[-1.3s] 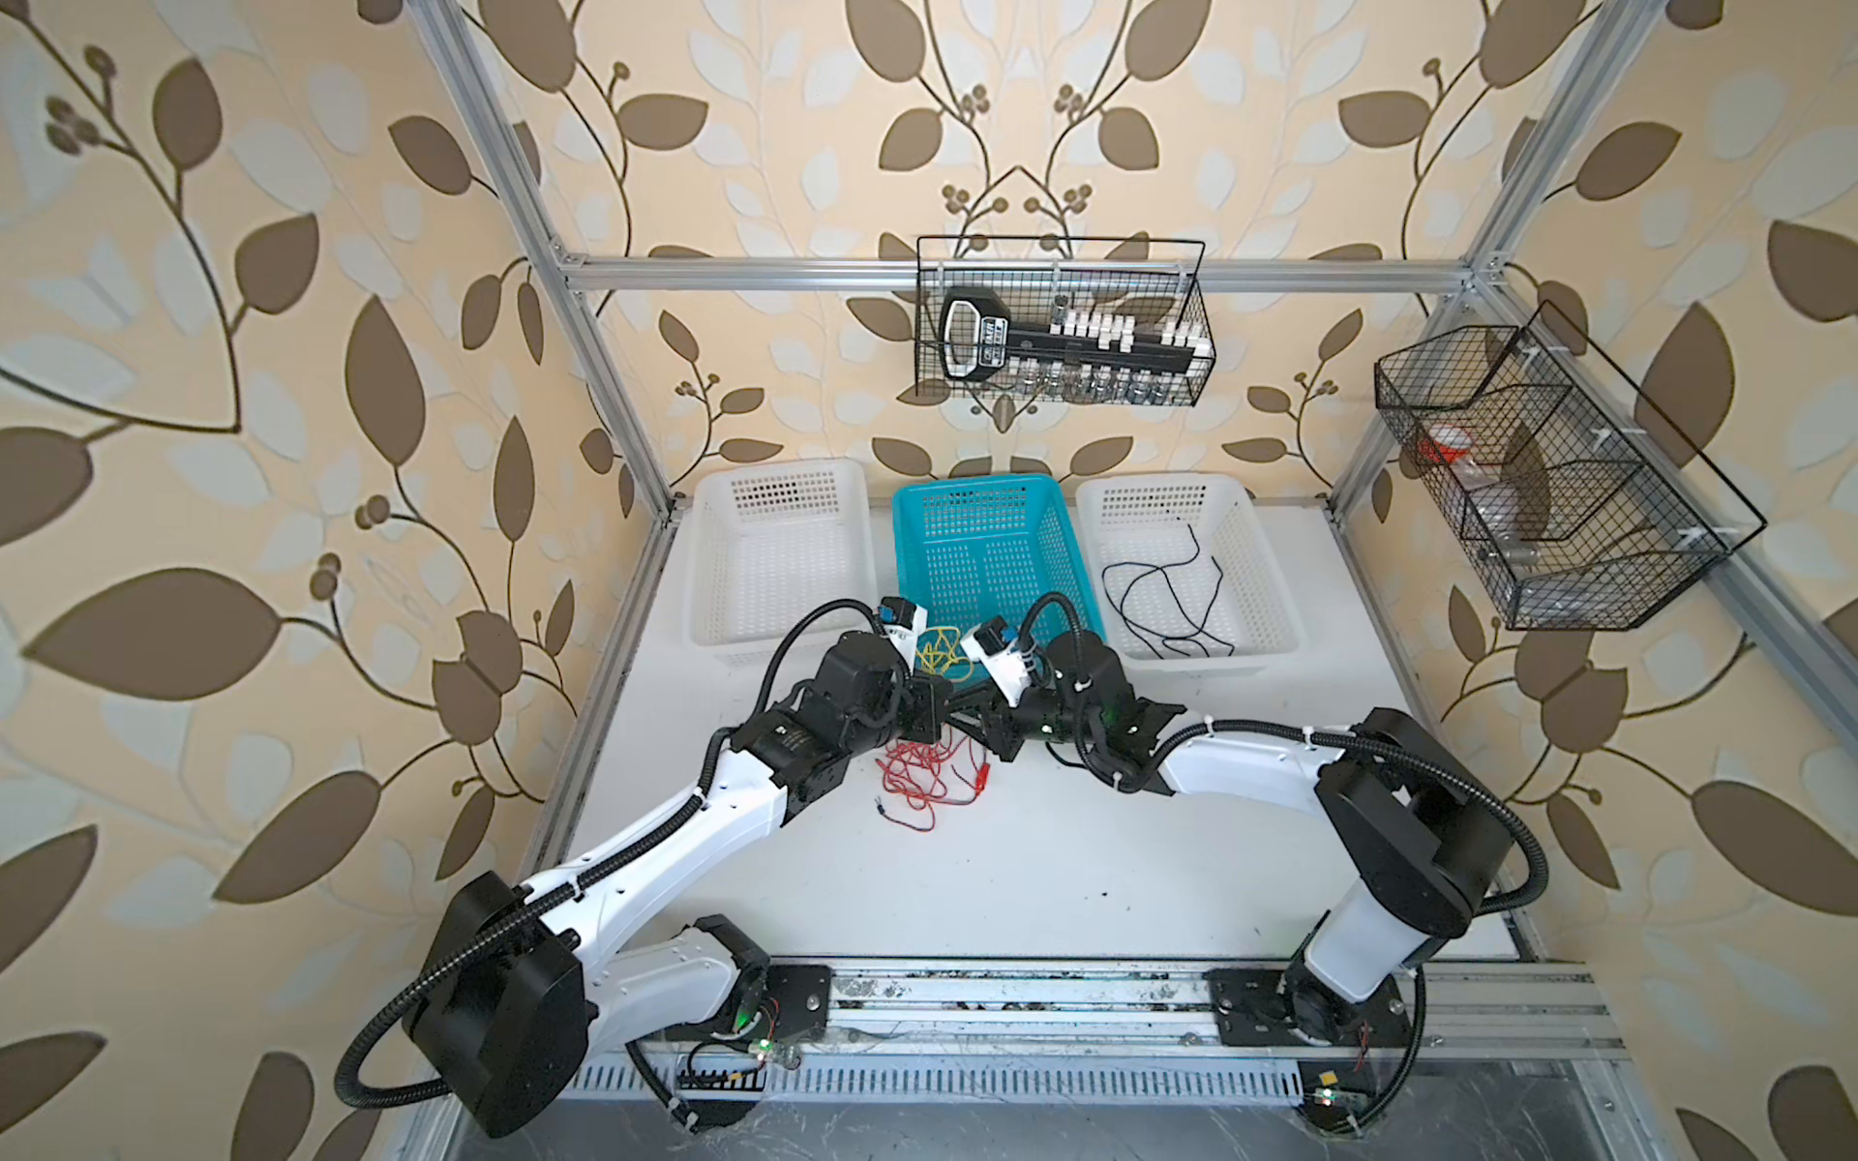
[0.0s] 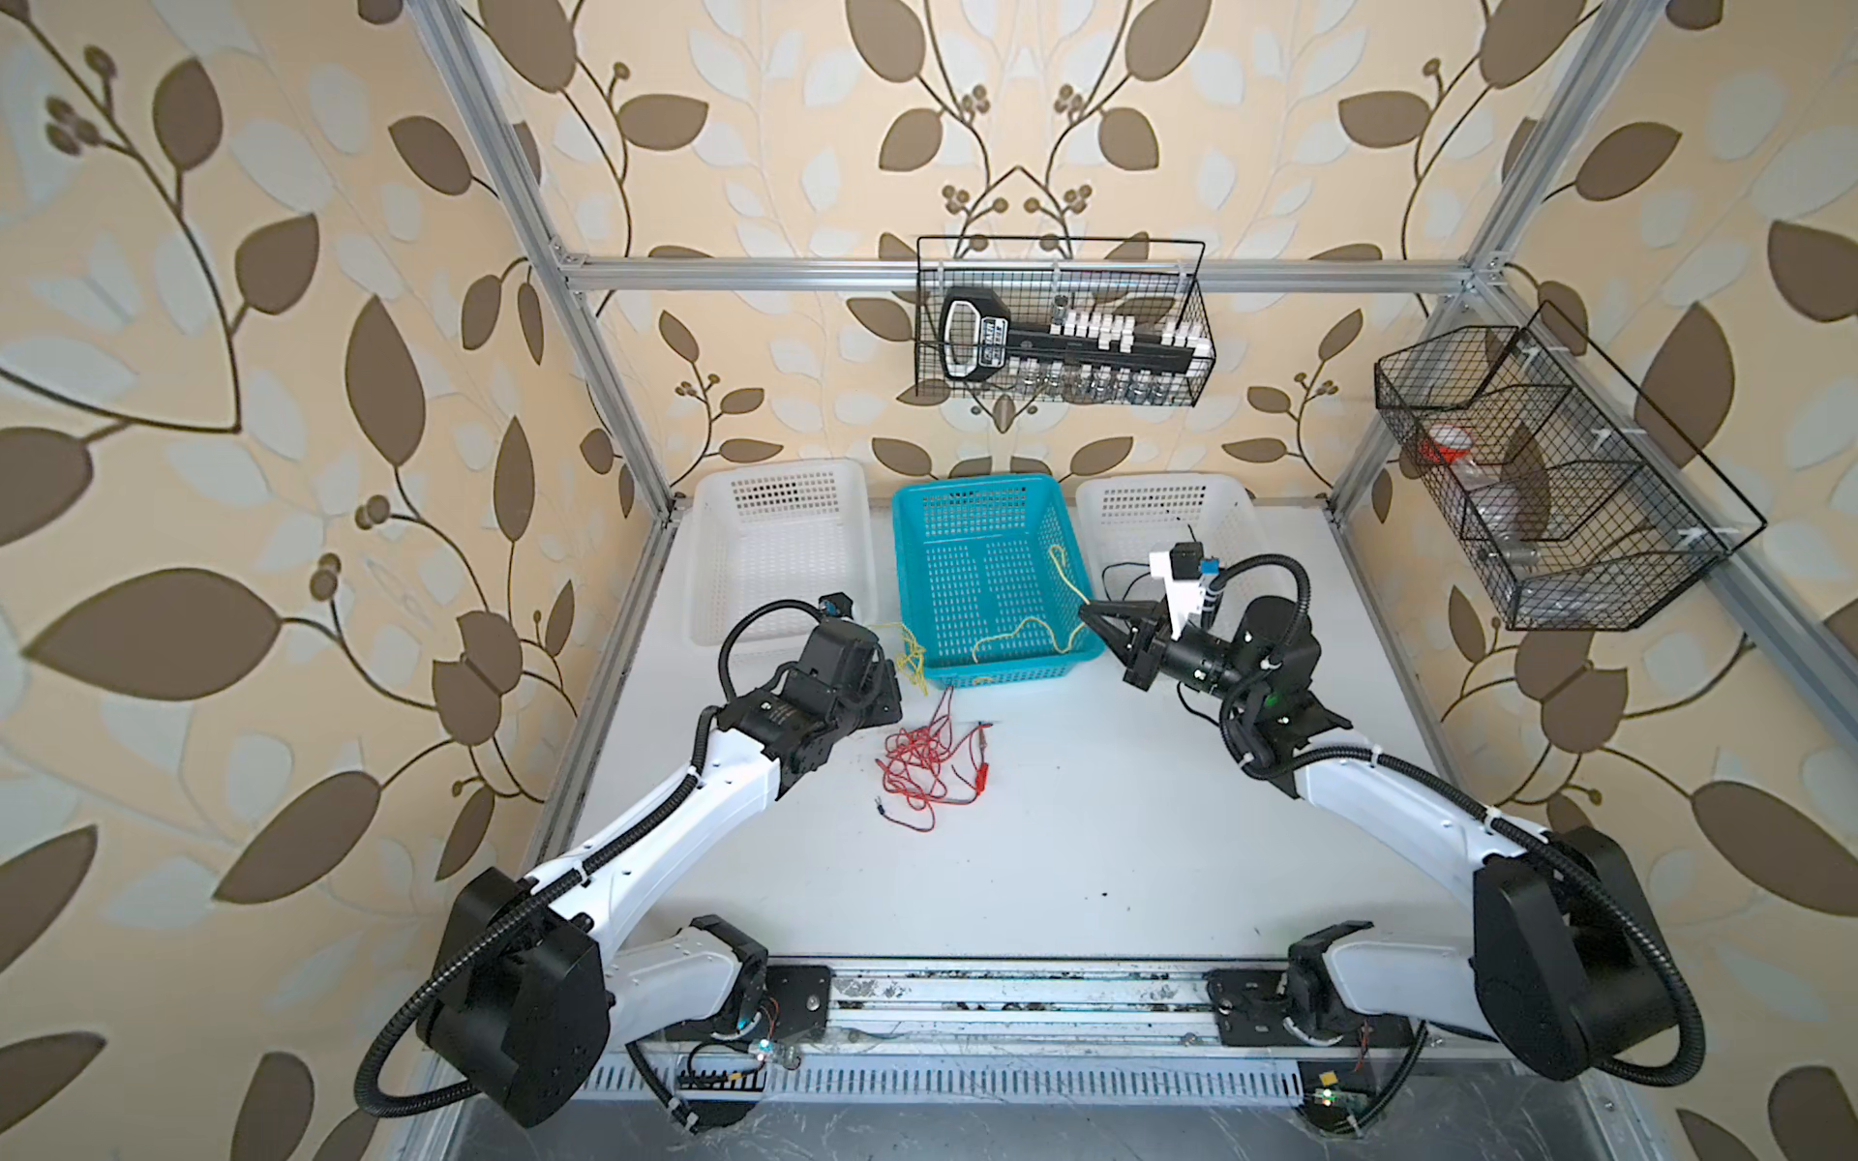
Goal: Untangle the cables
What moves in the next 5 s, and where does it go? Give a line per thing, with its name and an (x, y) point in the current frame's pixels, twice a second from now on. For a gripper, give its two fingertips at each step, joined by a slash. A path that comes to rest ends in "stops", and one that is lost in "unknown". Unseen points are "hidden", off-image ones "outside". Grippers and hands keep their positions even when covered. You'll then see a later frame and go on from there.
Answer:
robot's left gripper: (879, 684)/(882, 684) (904, 661)/(907, 661) (911, 652)/(914, 652) (932, 620)/(934, 620) (963, 603)/(966, 603) (948, 619)/(985, 619) (922, 607)/(990, 606) (857, 628)/(931, 617) (840, 661)/(913, 647) stops
robot's right gripper: (1080, 610)/(1081, 610) (1014, 557)/(1014, 557) (1020, 601)/(1035, 597) (1060, 573)/(1080, 567) (1084, 632)/(1105, 622) (1068, 668)/(1088, 655) (1001, 742)/(1017, 721) (956, 791)/(969, 766) (967, 778)/(973, 770) (971, 748)/(972, 747) (1029, 704)/(1030, 703)

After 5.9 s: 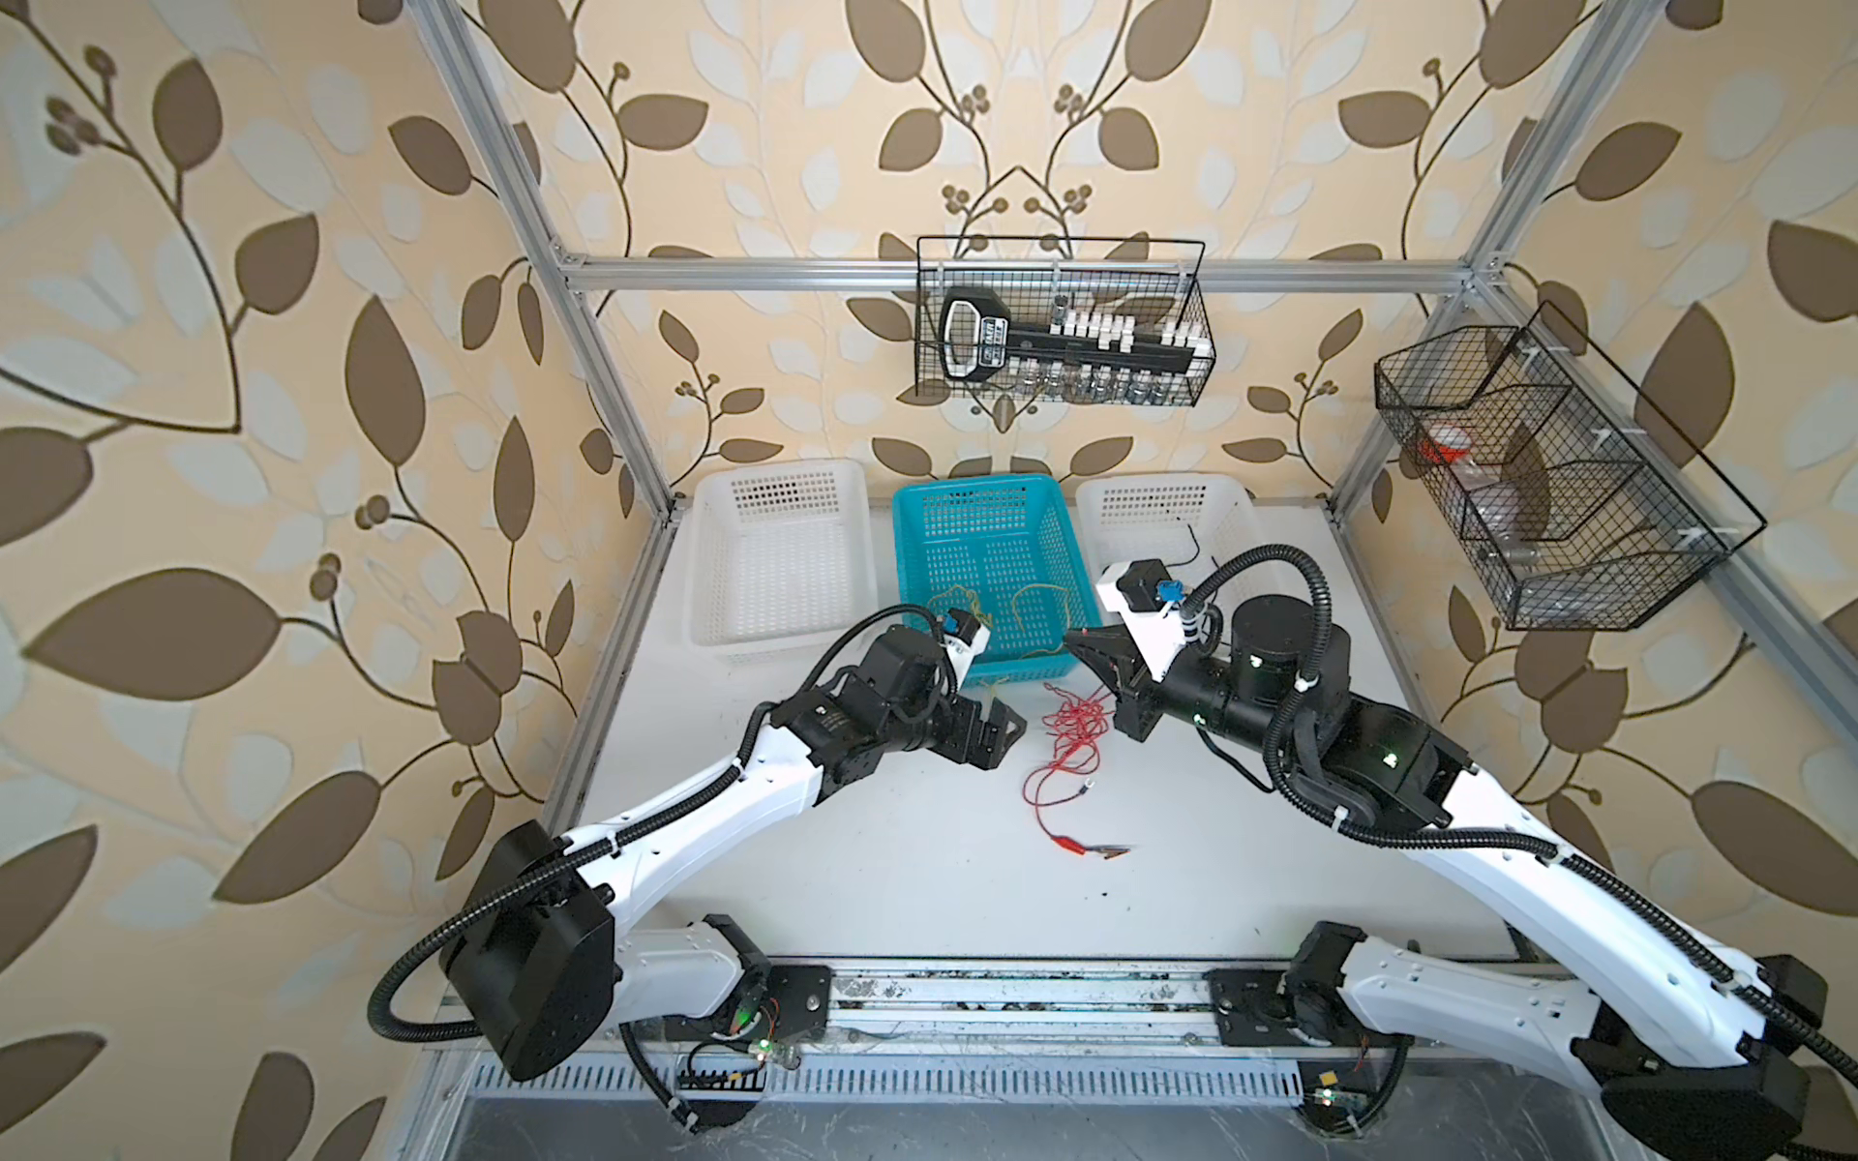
red cable with alligator clip: (1074, 758) (1048, 772) (1072, 767) (1054, 729) (1023, 722) (1015, 716) (1014, 700) (978, 683) (916, 702) (906, 711) (943, 679)
short red wire: (1074, 737) (1039, 758) (1059, 753) (1025, 729) (1000, 718) (993, 707) (986, 689) (947, 676) (910, 692) stops
robot's left gripper: (961, 700)/(1022, 726) (1015, 703)/(1063, 730) (1052, 720)/(1055, 722) (1010, 696)/(1013, 698) (974, 688)/(976, 690) (977, 687)/(980, 689) (967, 665)/(969, 667) (922, 649)/(925, 649) (874, 651)/(878, 652) (860, 656)/(863, 656) (918, 631)/(921, 632)
robot's right gripper: (1065, 640)/(1066, 639) (1077, 623)/(1078, 623) (1089, 607)/(1090, 607) (1212, 577)/(1214, 577) (1165, 658)/(1193, 650) (1164, 619)/(1200, 604) (1241, 629)/(1291, 634) (1207, 672)/(1248, 672) (1230, 650)/(1262, 654) (1198, 661)/(1231, 658) (1074, 711)/(1102, 690)

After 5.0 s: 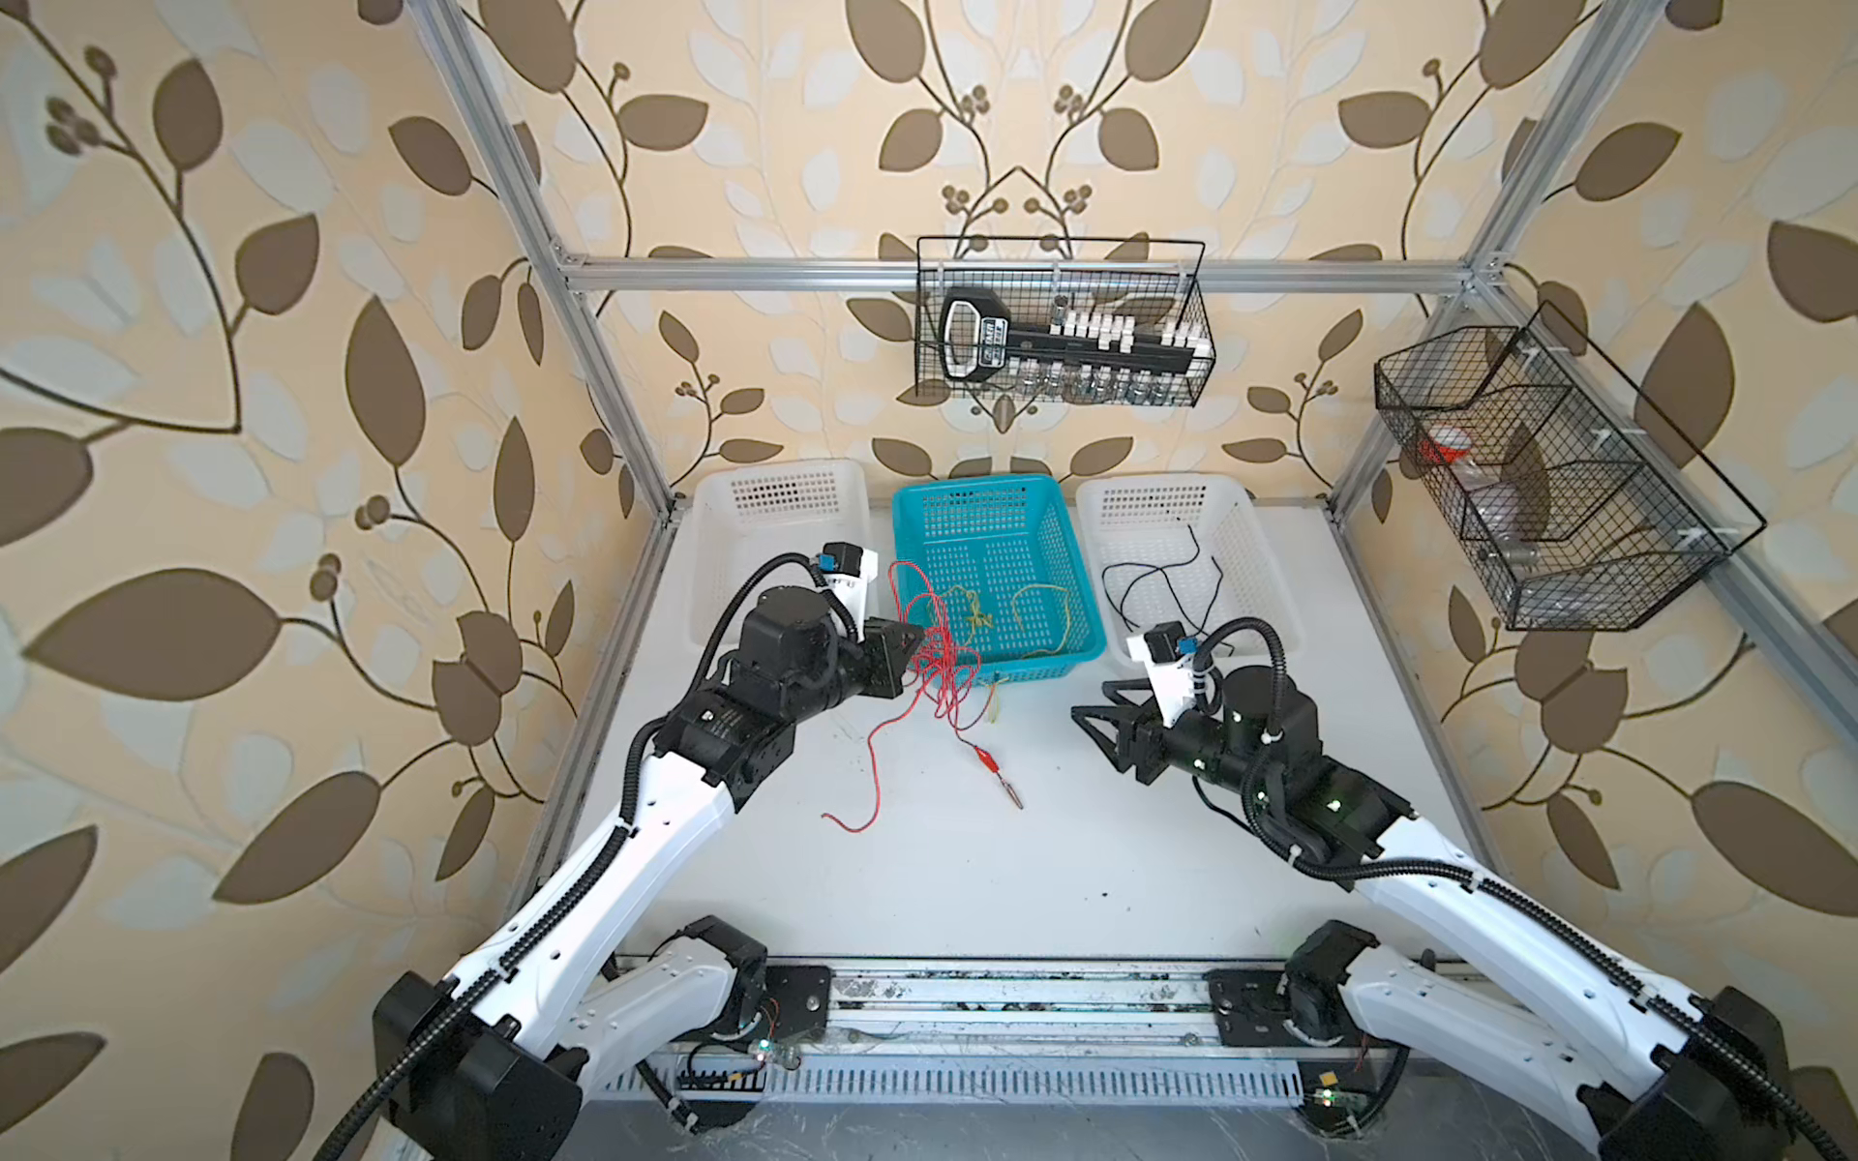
red cable with alligator clip: (943, 679) (965, 677) (966, 680) (960, 682) (960, 680) (967, 682) (988, 694) (1011, 706) (1012, 709) (1006, 721) (1001, 692)
short red wire: (909, 694) (923, 686) (928, 691) (927, 695) (928, 695) (938, 707) (944, 717) (942, 711) (941, 712) (930, 722) (935, 689)
robot's left gripper: (918, 631)/(921, 632) (949, 623)/(951, 624) (953, 627)/(955, 628) (935, 639)/(938, 639) (944, 635)/(946, 636) (946, 640)/(949, 640) (933, 642)/(950, 645) (931, 644)/(949, 646) (934, 653)/(953, 653) (948, 657)/(950, 657) (892, 659)/(894, 658)
robot's right gripper: (1074, 711)/(1102, 690) (1022, 679)/(1047, 654) (998, 651)/(1006, 643) (1030, 637)/(1036, 630) (998, 674)/(1010, 661) (992, 665)/(993, 664) (1026, 665)/(1026, 665) (1043, 675)/(1043, 675) (1040, 682)/(1041, 681) (1034, 690)/(1035, 689) (1115, 665)/(1116, 665)

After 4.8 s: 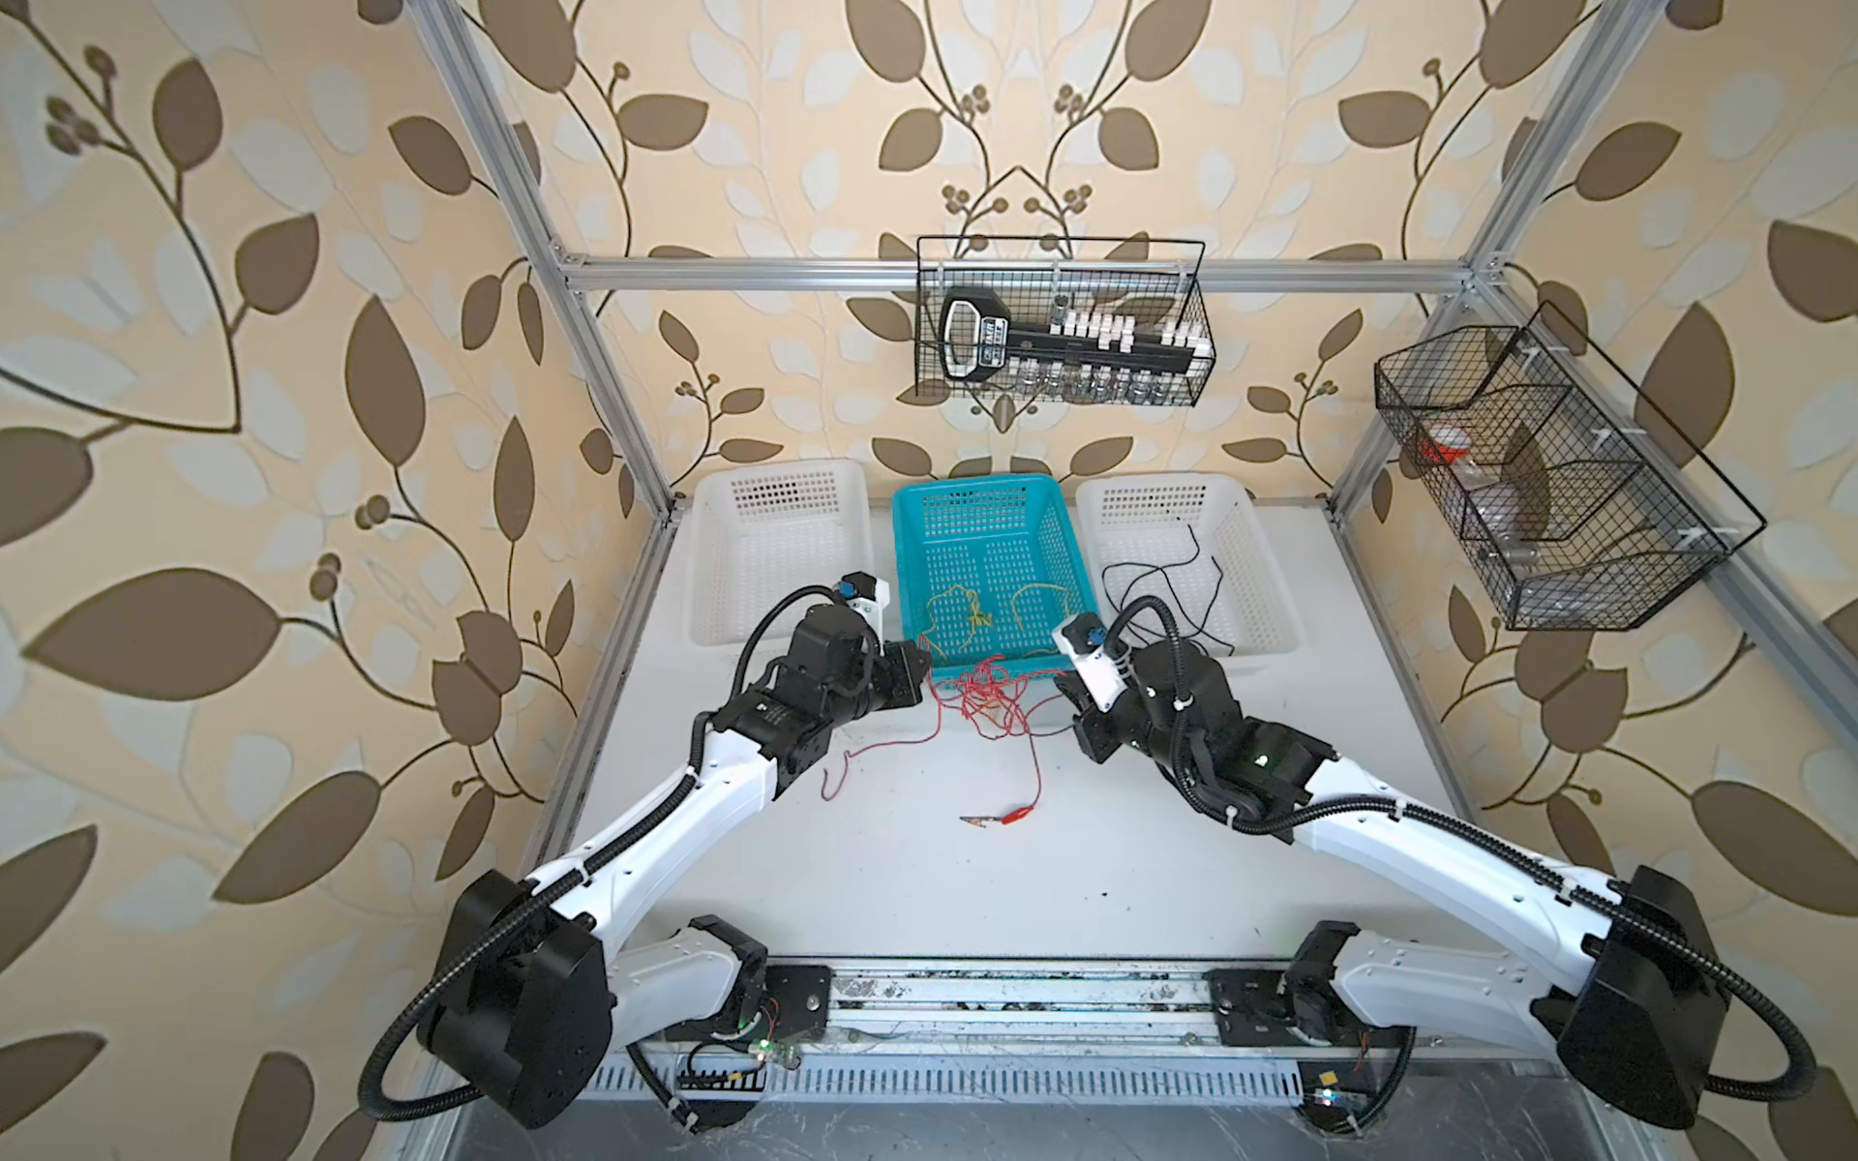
red cable with alligator clip: (999, 723) (961, 688) (970, 685) (994, 680) (982, 691) (967, 723) stops
robot's left gripper: (924, 657)/(926, 657) (836, 669)/(840, 668) (796, 679)/(800, 678) (761, 685)/(763, 683) (764, 694)/(767, 692) (801, 667)/(804, 666) (811, 682)/(814, 681) stops
robot's right gripper: (1058, 680)/(1059, 679) (1215, 652)/(1216, 652) (1276, 661)/(1277, 661) (1336, 681)/(1338, 682) (1304, 675)/(1305, 675) (1179, 700)/(1183, 699) (1107, 727)/(1128, 715) (975, 746)/(991, 724) (919, 768)/(934, 744) (913, 755)/(924, 742) (926, 748)/(927, 747)

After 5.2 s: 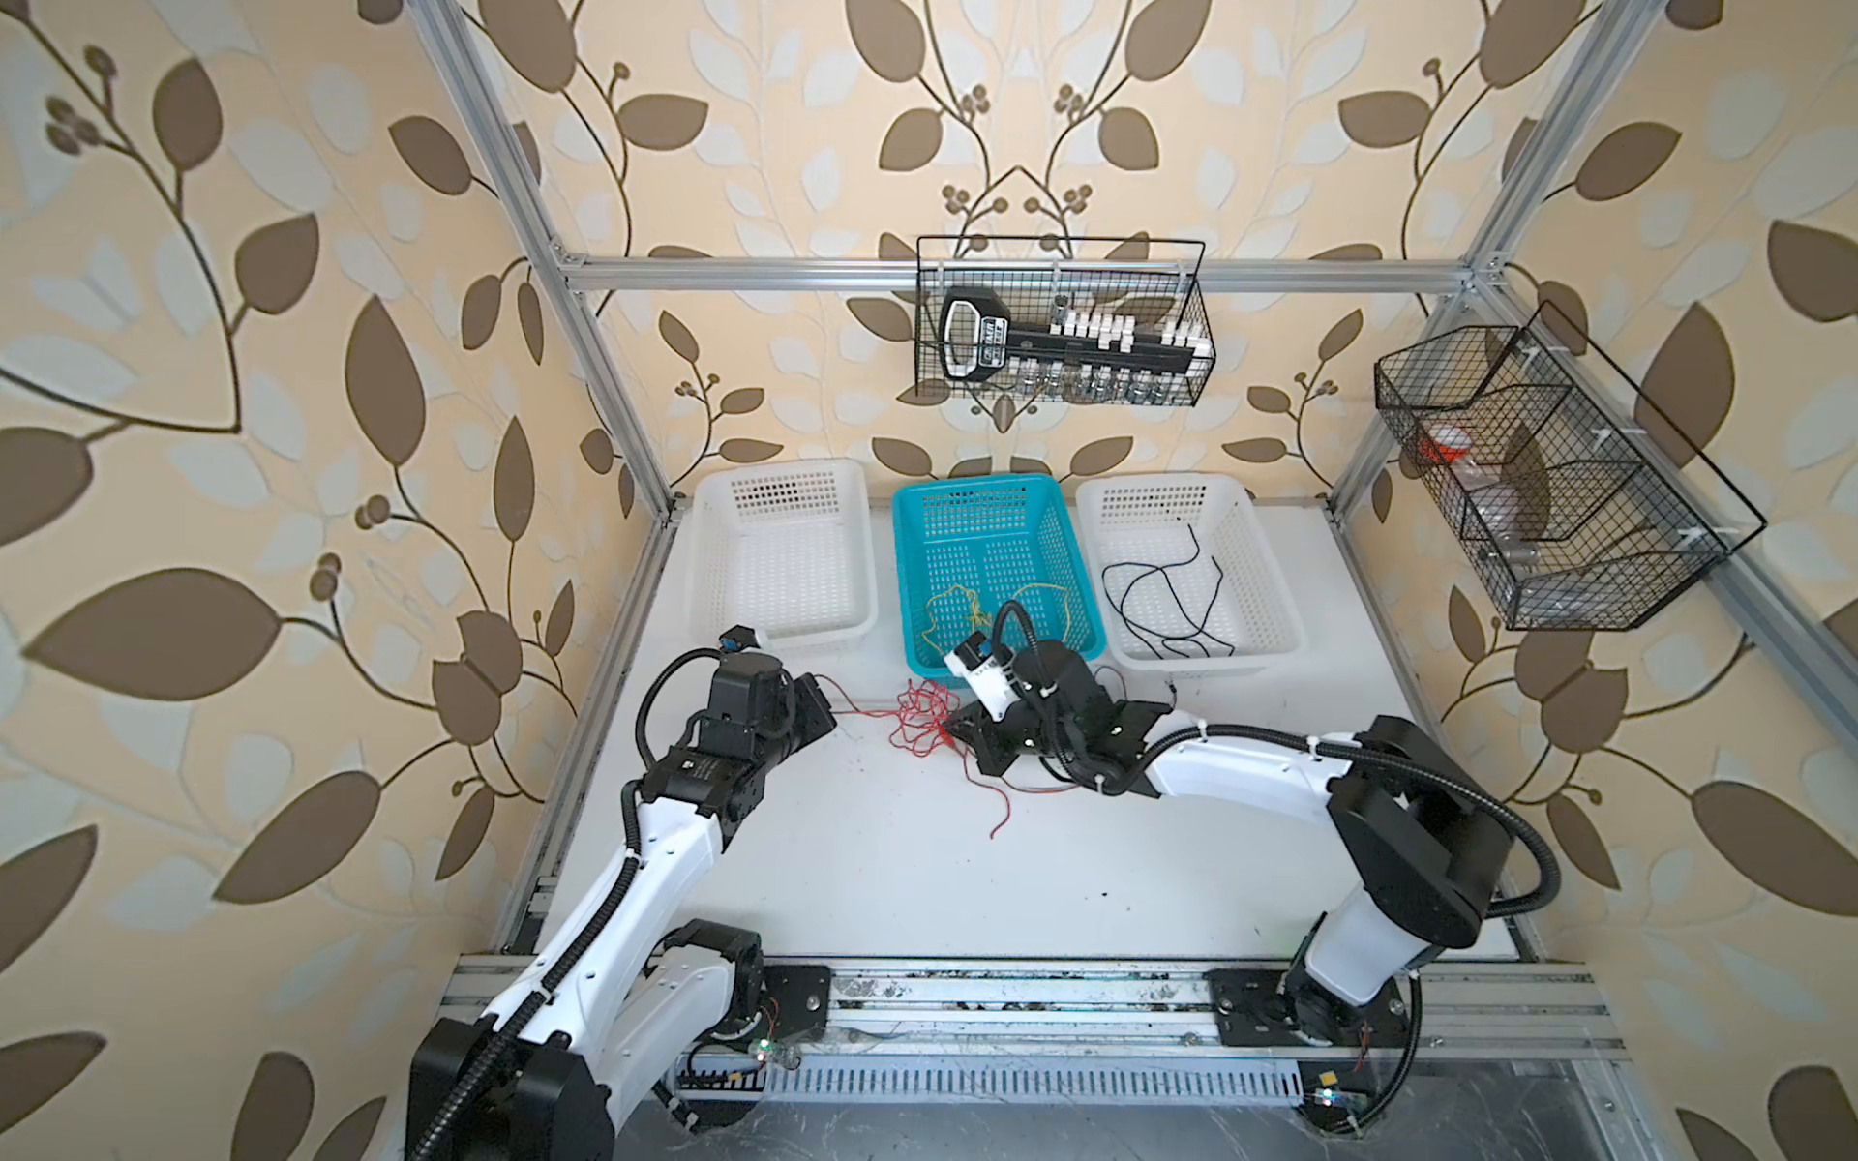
red cable with alligator clip: (970, 731) (947, 731) (938, 724) (935, 717) (931, 717) (938, 717) (981, 693) (1067, 676) (1131, 670) (1129, 658) (1108, 659)
short red wire: (923, 734) (907, 741) (900, 730) (899, 716) (895, 712) (895, 711) (887, 720) (872, 727) (868, 729) (868, 688) (863, 594)
robot's left gripper: (812, 696)/(814, 695) (815, 685)/(817, 683) (831, 657)/(833, 656) (846, 649)/(848, 648) (847, 648)/(850, 647) (843, 647)/(846, 647) (794, 674)/(797, 673) (789, 687)/(792, 686) (758, 695)/(761, 693) (779, 662)/(781, 660) (781, 535)/(784, 534)
robot's right gripper: (949, 724)/(950, 724) (997, 718)/(1003, 713) (970, 716)/(985, 702) (928, 706)/(944, 692) (902, 695)/(916, 682) (897, 690)/(898, 689) (990, 667)/(990, 667) (1153, 634)/(1154, 634) (1273, 642)/(1274, 643) (1232, 661)/(1233, 661) (1150, 671)/(1151, 671)

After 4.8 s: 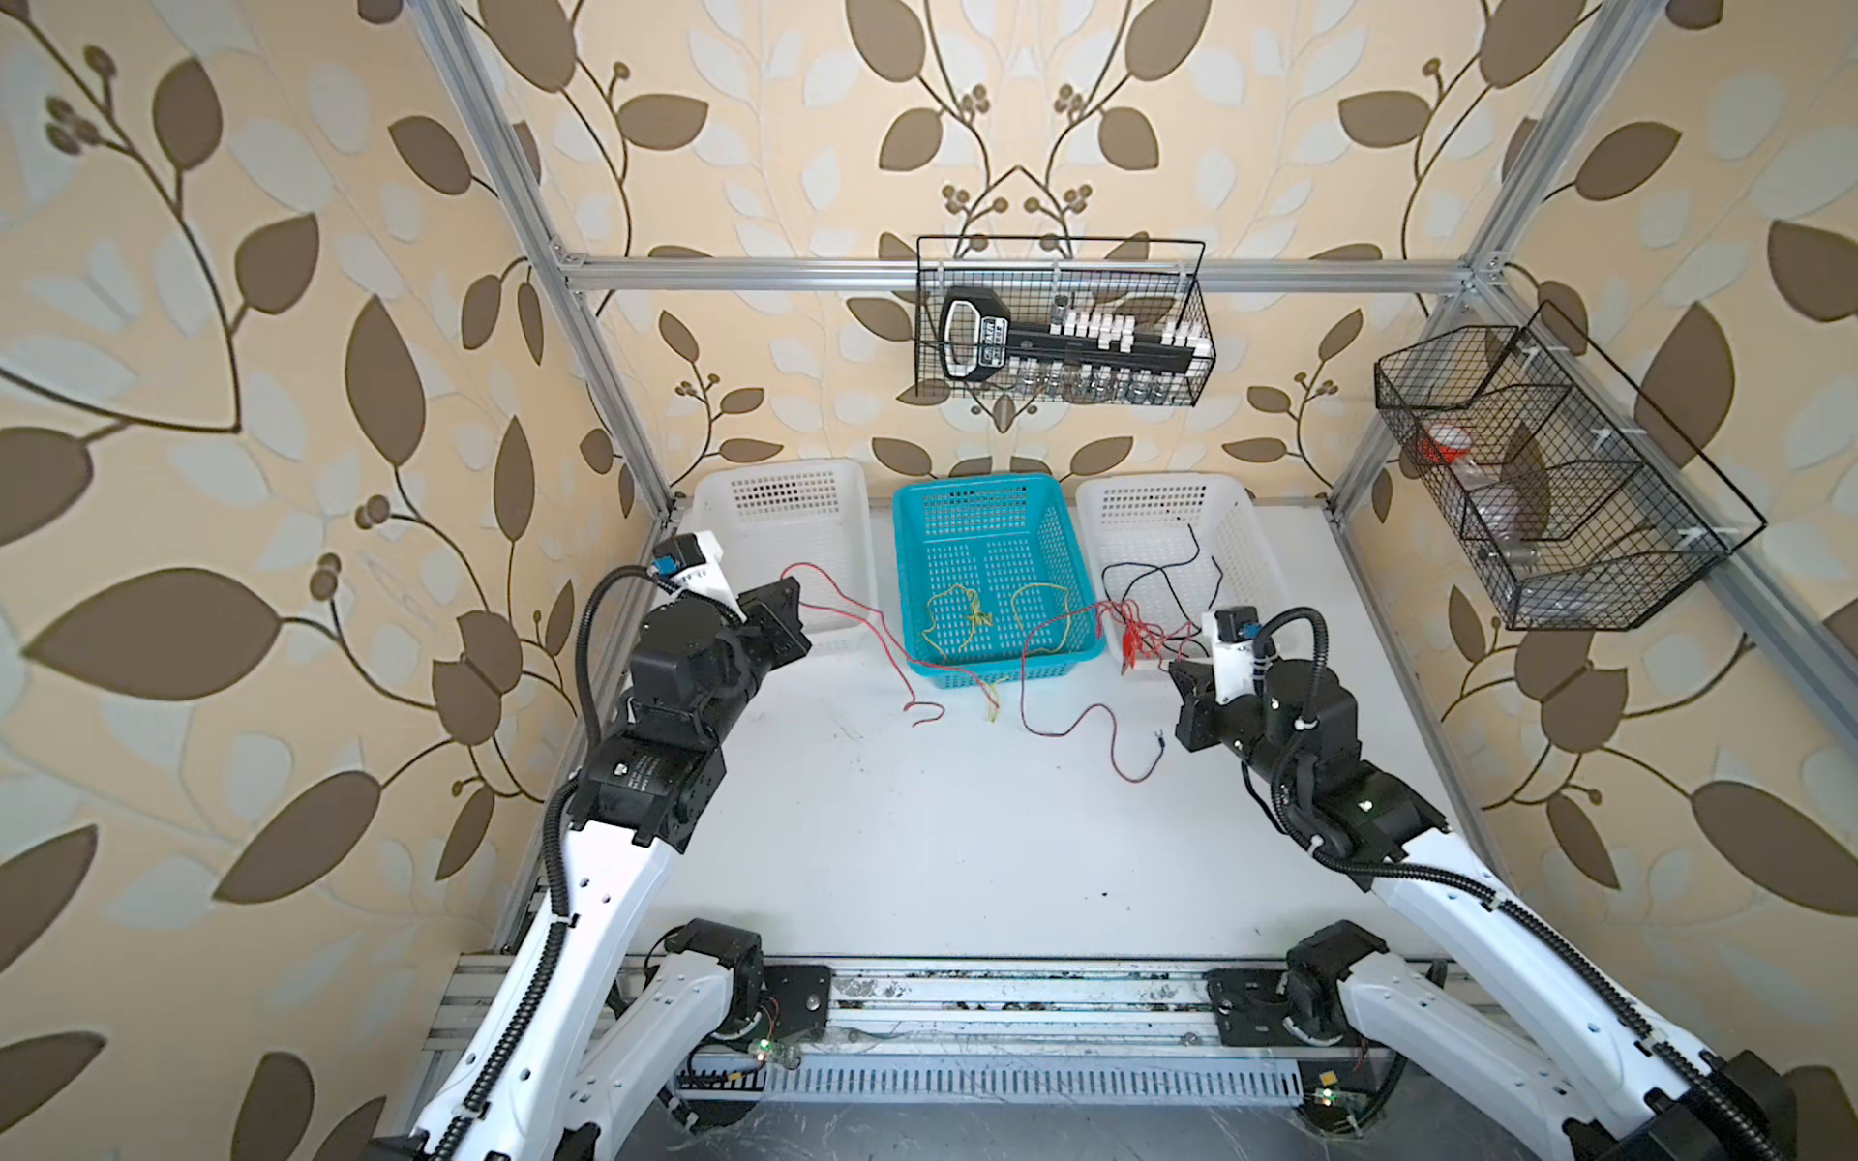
red cable with alligator clip: (1112, 662) (1103, 656) (1098, 658) (1093, 660) (1089, 662) (1089, 662) (1089, 662) (1080, 658) (1060, 650) stops
short red wire: (868, 627) (856, 546) (840, 556) (823, 566) (811, 577) (815, 585) (824, 579) (835, 564) stops
robot's left gripper: (789, 585)/(791, 583) (764, 476)/(766, 475) (696, 464)/(699, 463) (722, 536)/(725, 535) (731, 581)/(748, 572) (726, 630)/(788, 595) (739, 603)/(798, 563) (802, 611)/(857, 576) (893, 617)/(947, 604) (958, 640)/(1006, 645) (998, 642)/(1003, 643)
robot's right gripper: (1172, 667)/(1173, 667) (1131, 678)/(1132, 677) (1099, 694)/(1100, 694) (1088, 701)/(1089, 701) (1087, 698)/(1088, 698) (1086, 698)/(1087, 697) (1082, 700)/(1083, 699) (1082, 695)/(1083, 695) (1091, 673)/(1092, 672) (1089, 674)/(1090, 673) (1106, 677)/(1107, 676)

